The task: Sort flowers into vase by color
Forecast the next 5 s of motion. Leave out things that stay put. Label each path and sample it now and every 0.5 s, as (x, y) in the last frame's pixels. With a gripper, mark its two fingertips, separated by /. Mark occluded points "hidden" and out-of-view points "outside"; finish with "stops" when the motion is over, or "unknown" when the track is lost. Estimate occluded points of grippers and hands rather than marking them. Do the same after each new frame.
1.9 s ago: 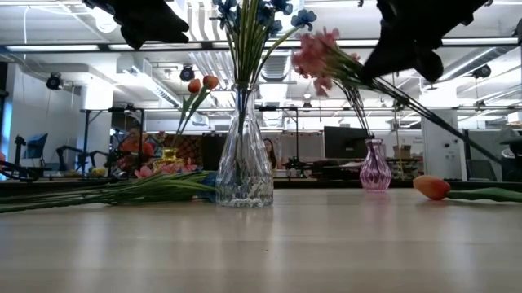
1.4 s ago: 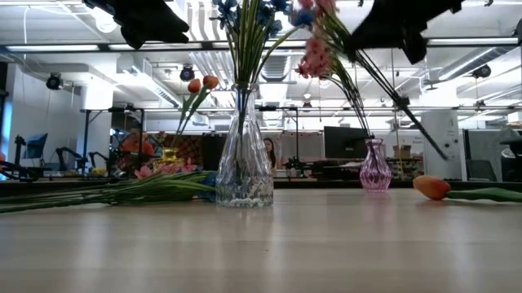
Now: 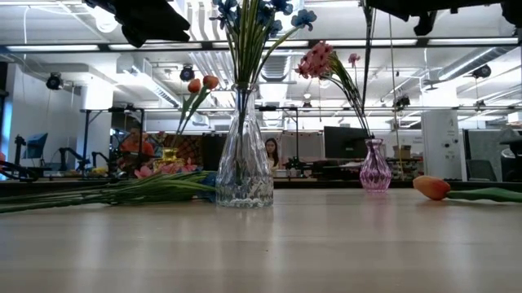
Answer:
pink flower bunch: (369, 33) (377, 36) (377, 41) (376, 44) (374, 49) (372, 54) (370, 59) (372, 61) (378, 65) stops
robot's right gripper: outside/(369, 0) (378, 16)/(378, 16) (377, 30)/(378, 30) (379, 32)/(379, 33) (371, 42)/(371, 42) (369, 45)/(369, 45) (369, 51)/(370, 51) (369, 52)/(370, 52) (375, 55)/(375, 55) stops

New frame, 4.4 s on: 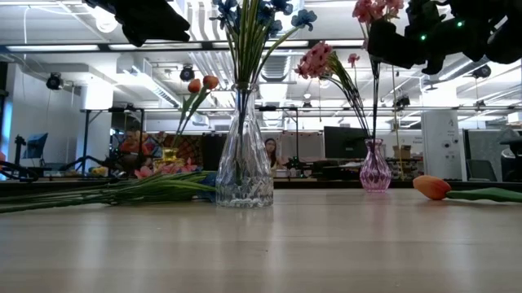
pink flower bunch: (378, 66) (378, 68) (378, 69) (379, 76) (380, 85) (382, 93) (385, 96) (391, 97) stops
robot's left gripper: (188, 37)/(188, 29) (188, 37)/(188, 29) (188, 37)/(188, 29) (188, 37)/(188, 29) (188, 37)/(188, 29) (188, 37)/(188, 29) (188, 37)/(188, 29) (188, 38)/(188, 29) (187, 39)/(188, 29) (191, 49)/(191, 38) (148, 72)/(146, 58)
robot's right gripper: (375, 56)/(375, 56) (375, 57)/(375, 58) (374, 57)/(376, 58) (372, 56)/(379, 59) (370, 56)/(381, 60) (374, 60)/(385, 64) (372, 46)/(383, 51) (367, 48)/(378, 54) (362, 37)/(371, 46) (372, 56)/(378, 68) (430, 89)/(432, 109)

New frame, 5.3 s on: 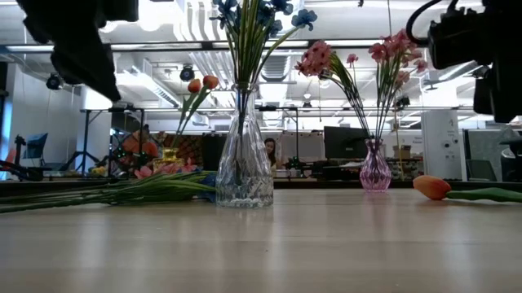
blue flower bunch: (140, 190) (140, 190) (140, 190) (140, 190) (140, 189) (140, 182) (140, 135) (143, 77) (139, 22) (77, 10) hidden
robot's left gripper: (116, 97)/(112, 83) (119, 150)/(117, 148) (118, 171)/(117, 178) (113, 192)/(113, 204) (109, 199)/(109, 204) (101, 196)/(101, 196) (105, 139)/(105, 139) (112, 89)/(112, 89) (125, 35)/(125, 35) outside outside
robot's right gripper: (506, 90)/(503, 116) (514, 103)/(509, 128) (502, 106)/(497, 129) (494, 108)/(490, 130) (493, 109)/(488, 131) (492, 109)/(487, 131) (487, 110)/(482, 131) (469, 95)/(461, 118) (426, 50)/(414, 77) outside/(381, 16) outside

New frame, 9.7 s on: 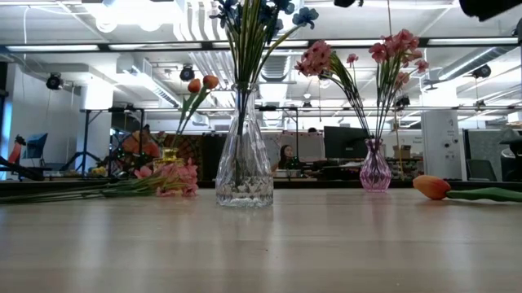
blue flower bunch: hidden (258, 24) (258, 31) (258, 36) (258, 39) (258, 42) (259, 44) (259, 45) (261, 49) (262, 53) (263, 55)
robot's left gripper: outside outside (178, 5)/outside (180, 8)/(175, 1) (180, 9)/(174, 2) (180, 9)/(175, 3) (180, 9)/(175, 3) (180, 9)/(175, 3) (180, 9)/(175, 3) (180, 10)/(174, 3) outside
robot's right gripper: outside outside outside outside outside outside outside outside outside outside/(270, 13) outside/(270, 15)

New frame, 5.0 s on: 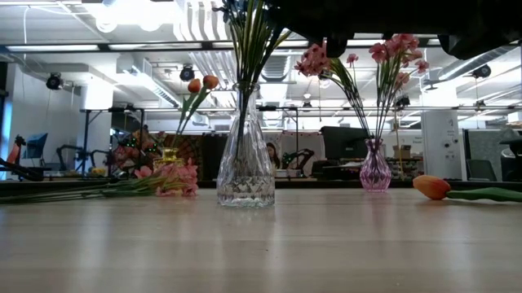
robot's left gripper: outside (248, 25)/(257, 17) (254, 27)/(263, 19) (233, 13)/(242, 8) (260, 32)/(269, 26) (265, 31)/(275, 26) (267, 35)/(276, 32) (269, 35)/(273, 33) (273, 39)/(279, 36) (274, 41)/(277, 41) (275, 40)/(275, 40)

